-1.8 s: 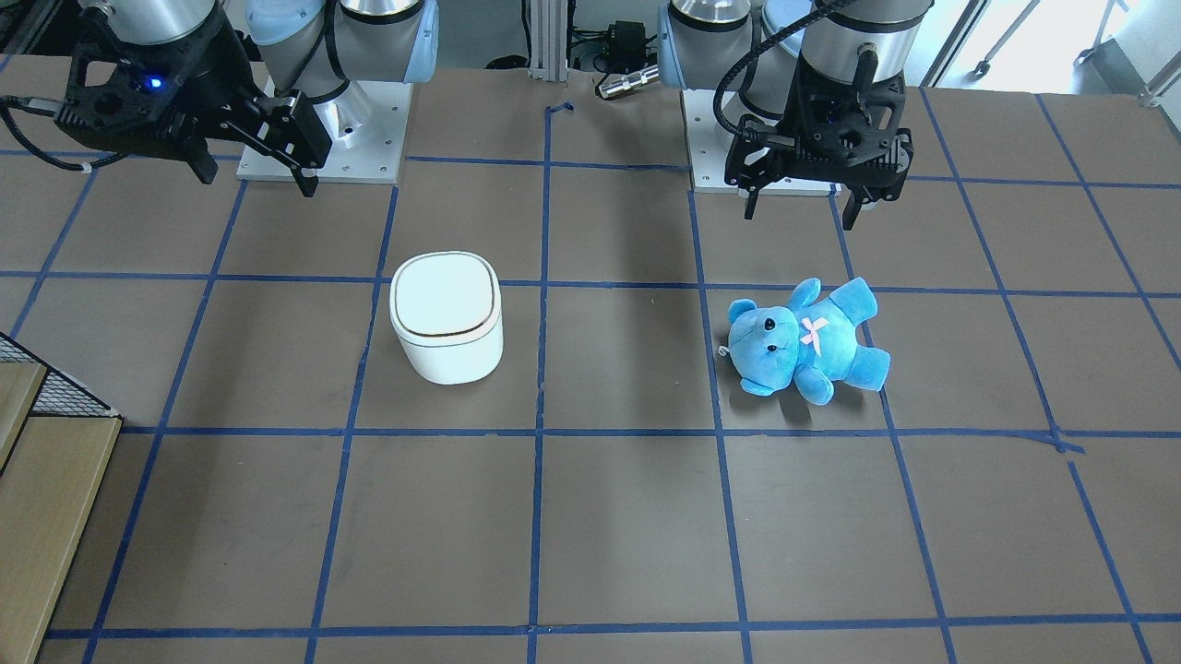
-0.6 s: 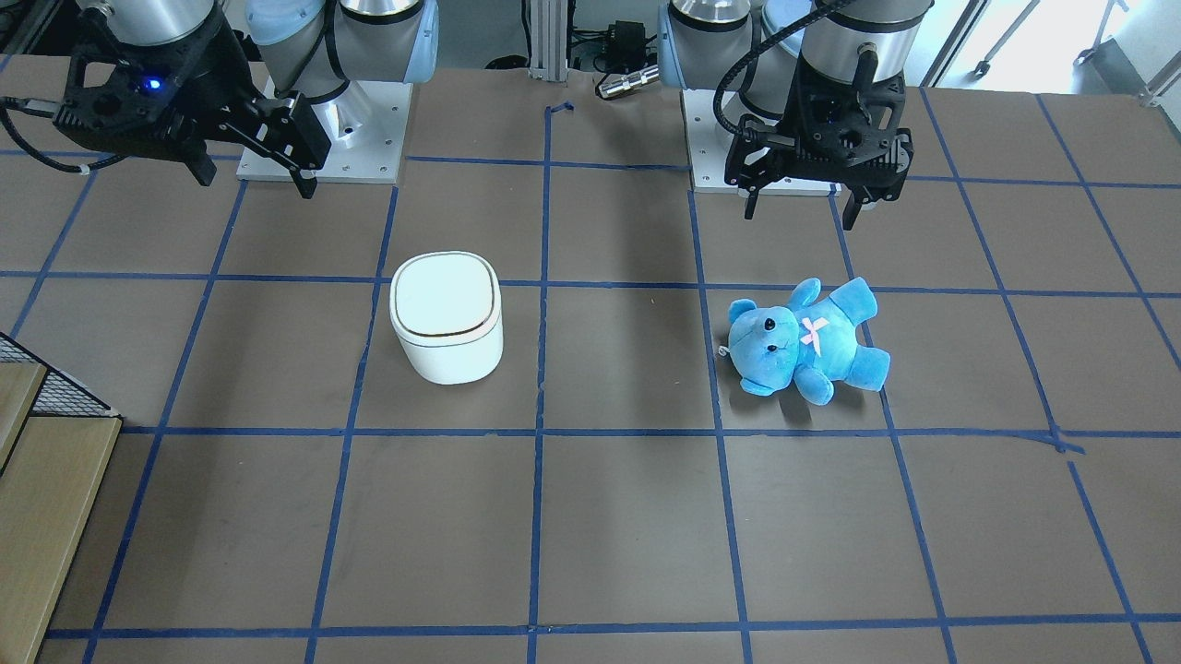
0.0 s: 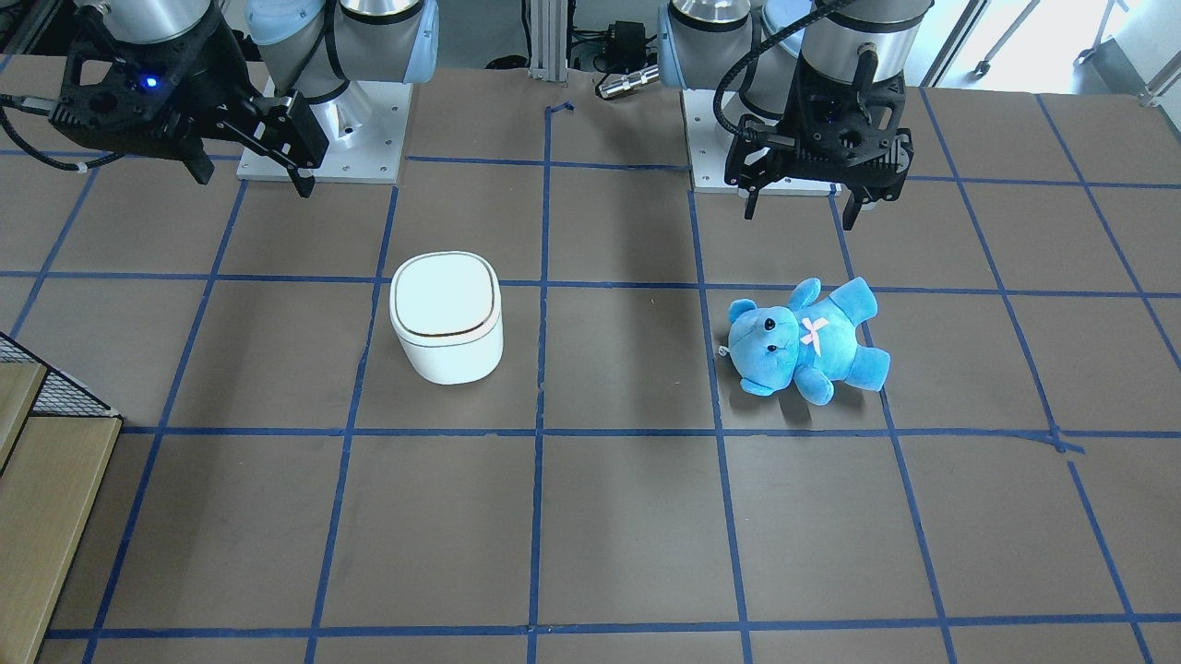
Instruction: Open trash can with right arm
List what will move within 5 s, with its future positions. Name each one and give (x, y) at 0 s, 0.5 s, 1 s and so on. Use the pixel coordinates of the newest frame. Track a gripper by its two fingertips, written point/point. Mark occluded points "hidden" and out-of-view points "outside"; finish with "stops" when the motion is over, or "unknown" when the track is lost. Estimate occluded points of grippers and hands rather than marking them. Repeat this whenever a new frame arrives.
left gripper: (203, 183)/(304, 195) (207, 183)/(308, 195) (210, 183)/(312, 196) (210, 184)/(312, 196) (210, 186)/(312, 197) (216, 189)/(315, 200) (221, 191)/(317, 201) (227, 193)/(315, 202) (238, 195)/(310, 203) (302, 218)/(316, 219) (353, 248)/(360, 248)

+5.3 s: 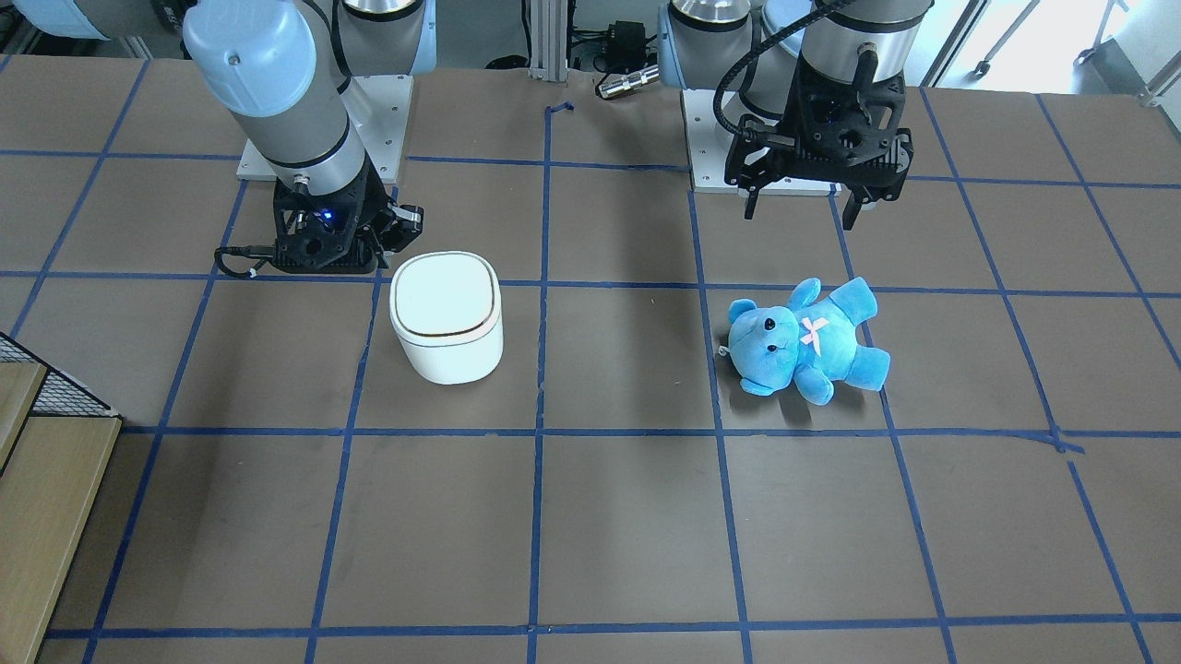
left gripper: (378, 264)/(386, 264) (389, 276)/(397, 276) (398, 287)/(405, 287) (401, 294)/(408, 294) (402, 300)/(410, 300) (402, 301)/(410, 301) (402, 303)/(410, 303) (401, 301)/(408, 301) (381, 278)/(388, 278) (361, 255)/(368, 255) (321, 241)/(350, 244)

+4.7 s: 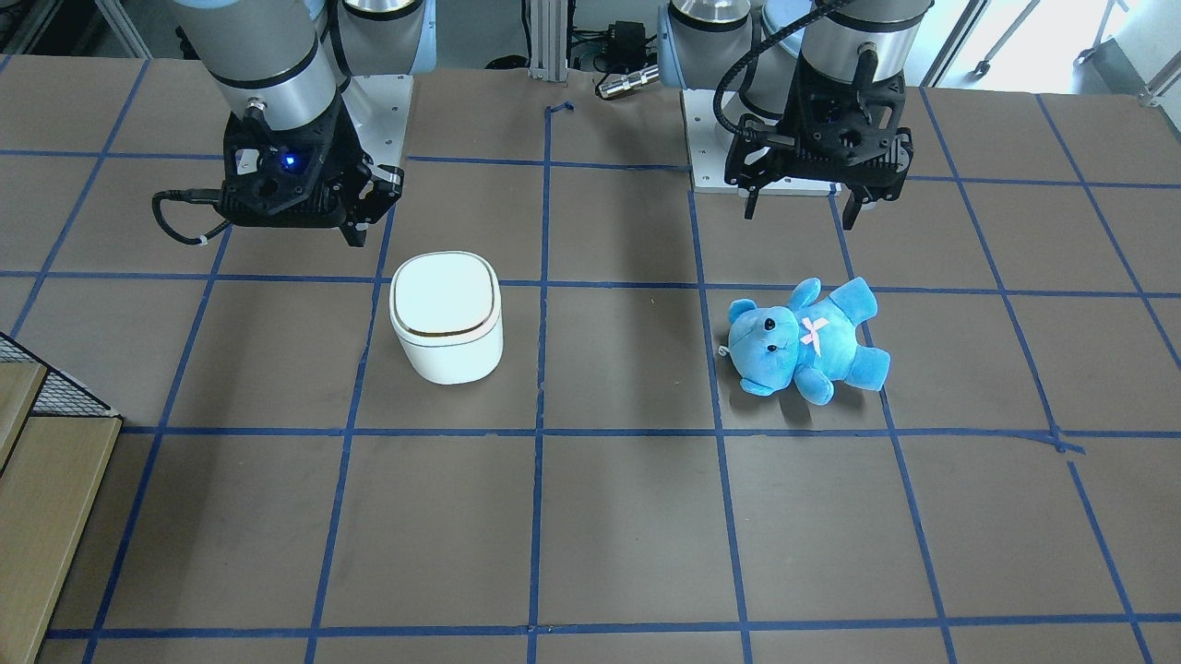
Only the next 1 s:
left gripper: (352, 245)/(360, 245) (299, 238)/(344, 242) (246, 231)/(327, 239)

